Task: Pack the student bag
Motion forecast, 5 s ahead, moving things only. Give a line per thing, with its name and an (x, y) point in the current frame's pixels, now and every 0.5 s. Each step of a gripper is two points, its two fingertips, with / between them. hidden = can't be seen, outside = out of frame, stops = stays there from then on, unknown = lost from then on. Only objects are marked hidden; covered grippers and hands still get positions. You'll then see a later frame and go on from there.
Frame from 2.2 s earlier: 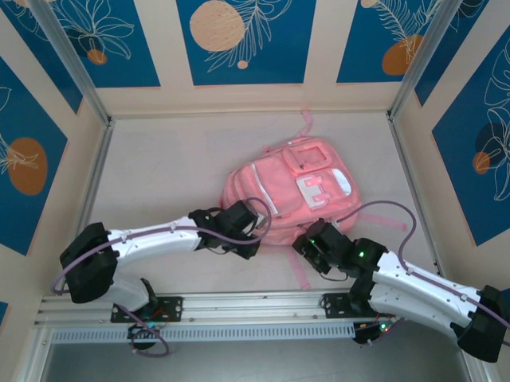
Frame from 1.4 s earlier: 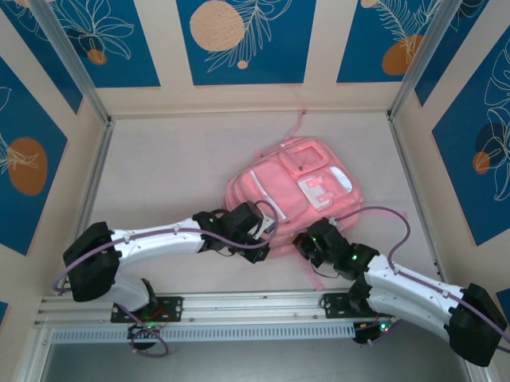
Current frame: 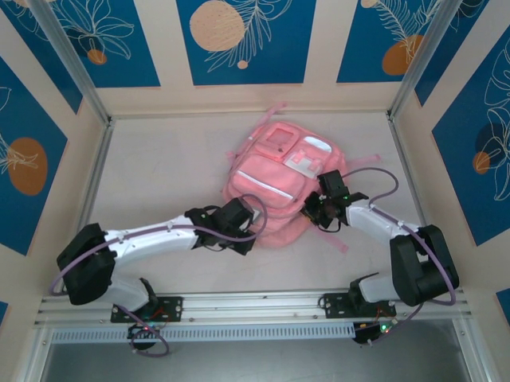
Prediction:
pink backpack: (284, 183) (281, 184) (281, 184) (281, 184) (282, 185) (283, 186) (284, 188) (288, 189) stops
robot's left gripper: (251, 244)/(251, 244) (269, 244)/(269, 244) (275, 245)/(275, 245) (272, 242)/(272, 242) (255, 238)/(255, 238) (241, 235)/(241, 235) (263, 241)/(263, 241) (294, 247)/(294, 247) (293, 247)/(293, 247) (279, 245)/(279, 245) (258, 238)/(258, 238)
robot's right gripper: (301, 210)/(305, 214) (308, 201)/(316, 212) (293, 223)/(300, 235) (295, 224)/(295, 224) (300, 224)/(300, 224) (307, 223)/(307, 223) (321, 210)/(329, 220) (319, 220)/(326, 232) (302, 233)/(304, 237) (309, 234)/(309, 234) (313, 231)/(313, 232)

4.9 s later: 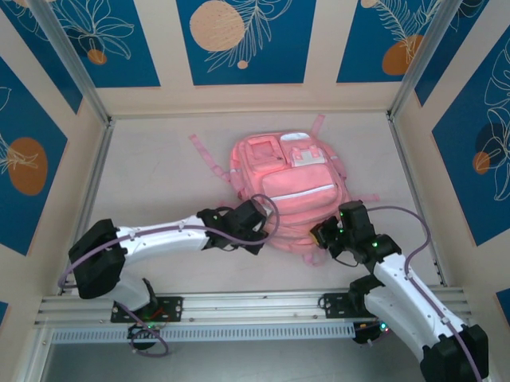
pink backpack: (290, 192) (292, 189) (295, 188) (296, 187) (297, 187) (298, 187) (298, 187) (297, 188) (291, 192) (283, 198) (275, 203)
robot's left gripper: (261, 239)/(261, 239) (267, 237)/(267, 237) (291, 240)/(291, 240) (293, 242)/(293, 242) (283, 237)/(283, 237) (269, 229)/(269, 229) (253, 218)/(253, 218) (236, 217)/(247, 219) (204, 208)/(231, 212) (185, 200)/(214, 203) (181, 204)/(210, 206)
robot's right gripper: (312, 232)/(312, 232) (326, 216)/(331, 226) (320, 219)/(326, 232) (310, 230)/(310, 232) (314, 228)/(314, 229) (315, 228)/(315, 228) (316, 228)/(316, 229) (315, 230)/(315, 231) (288, 241)/(289, 241) (225, 262)/(232, 259) (283, 202)/(297, 203)

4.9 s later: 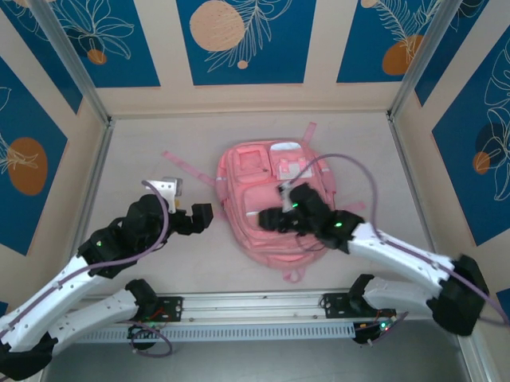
pink backpack: (276, 203) (271, 202) (267, 201) stops
robot's left gripper: (179, 202)/(208, 205) (187, 202)/(216, 207) (174, 192)/(204, 199) (137, 189)/(167, 186) (139, 194)/(167, 190) (154, 184)/(181, 185) stops
robot's right gripper: (258, 219)/(270, 217) (321, 195)/(332, 202) (295, 200)/(318, 205) (307, 175)/(337, 173) (307, 191)/(336, 182) (318, 194)/(346, 189) (328, 195)/(355, 194) (323, 189)/(347, 187) (319, 177)/(343, 174) stops

